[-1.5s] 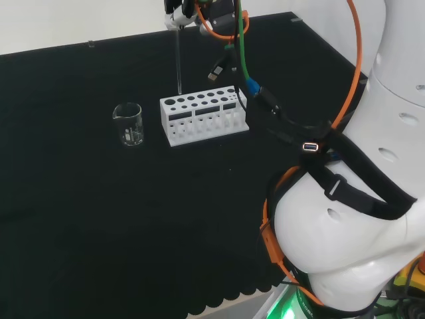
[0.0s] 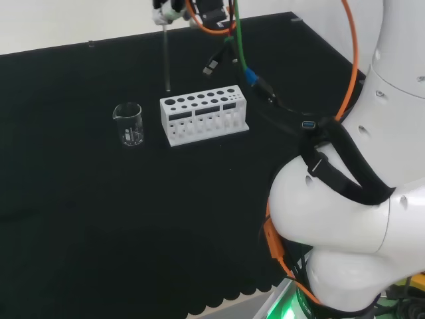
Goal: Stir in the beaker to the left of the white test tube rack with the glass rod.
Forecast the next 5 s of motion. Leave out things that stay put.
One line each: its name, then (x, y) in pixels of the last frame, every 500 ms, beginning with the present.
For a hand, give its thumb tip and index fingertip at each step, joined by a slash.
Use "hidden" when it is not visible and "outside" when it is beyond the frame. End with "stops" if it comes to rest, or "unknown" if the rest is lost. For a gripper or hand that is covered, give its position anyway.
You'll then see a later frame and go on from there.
glass rod: (166, 53) (136, 45) (131, 50) (136, 55) (121, 60) (119, 68) (124, 78) (126, 86) (125, 91) (123, 89) (128, 84)
robot hand: (167, 18)/(161, 22) (135, 10)/(129, 14) (131, 14)/(124, 18) (135, 19)/(129, 24) (120, 24)/(113, 28) (118, 31)/(111, 36) (123, 42)/(116, 47) (126, 50)/(120, 56) (125, 55)/(118, 61) (123, 51)/(117, 58) (128, 46)/(122, 53)

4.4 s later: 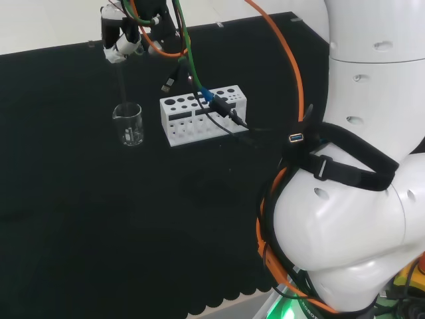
glass rod: (122, 90) (127, 85) (128, 89) (122, 91) (123, 85) (126, 85) (126, 90) (124, 87) (133, 88) (129, 89) (121, 91)
robot hand: (122, 53)/(116, 59) (127, 47)/(121, 54) (128, 52)/(122, 59) (122, 54)/(116, 61) (123, 47)/(117, 55) (126, 48)/(120, 55) (127, 53)/(121, 60) (124, 50)/(119, 57) (134, 50)/(128, 58) (129, 52)/(124, 60) (121, 53)/(115, 61)

